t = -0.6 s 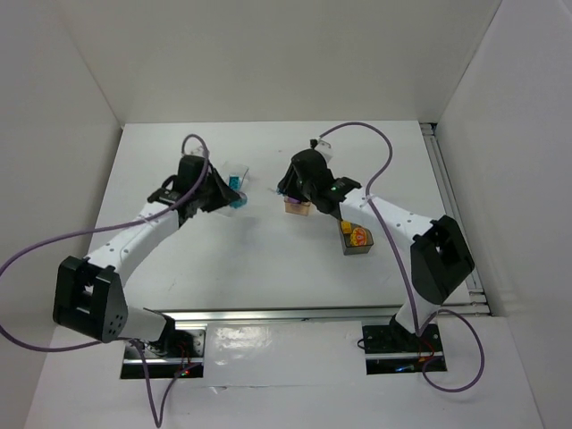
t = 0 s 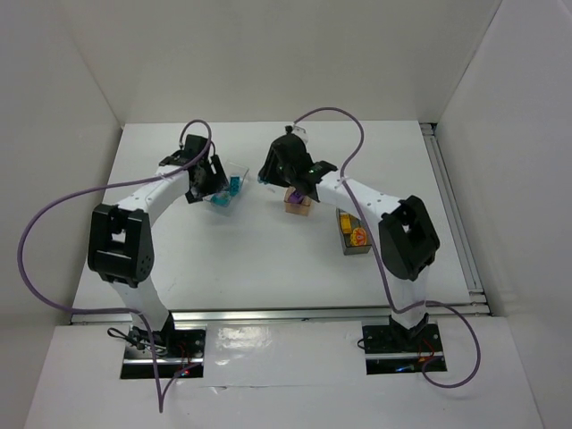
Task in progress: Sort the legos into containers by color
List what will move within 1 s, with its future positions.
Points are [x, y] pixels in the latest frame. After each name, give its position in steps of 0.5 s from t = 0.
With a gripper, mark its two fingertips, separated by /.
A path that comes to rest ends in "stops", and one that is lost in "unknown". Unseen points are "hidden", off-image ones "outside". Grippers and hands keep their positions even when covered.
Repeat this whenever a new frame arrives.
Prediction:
small teal lego brick: [264, 181] [234, 176] [240, 176]
robot's left gripper: [202, 199]/[225, 189] [164, 173]/[190, 156] [161, 188]/[187, 170]
robot's right gripper: [261, 174]/[271, 176] [225, 168]/[238, 170] [254, 183]/[282, 185]

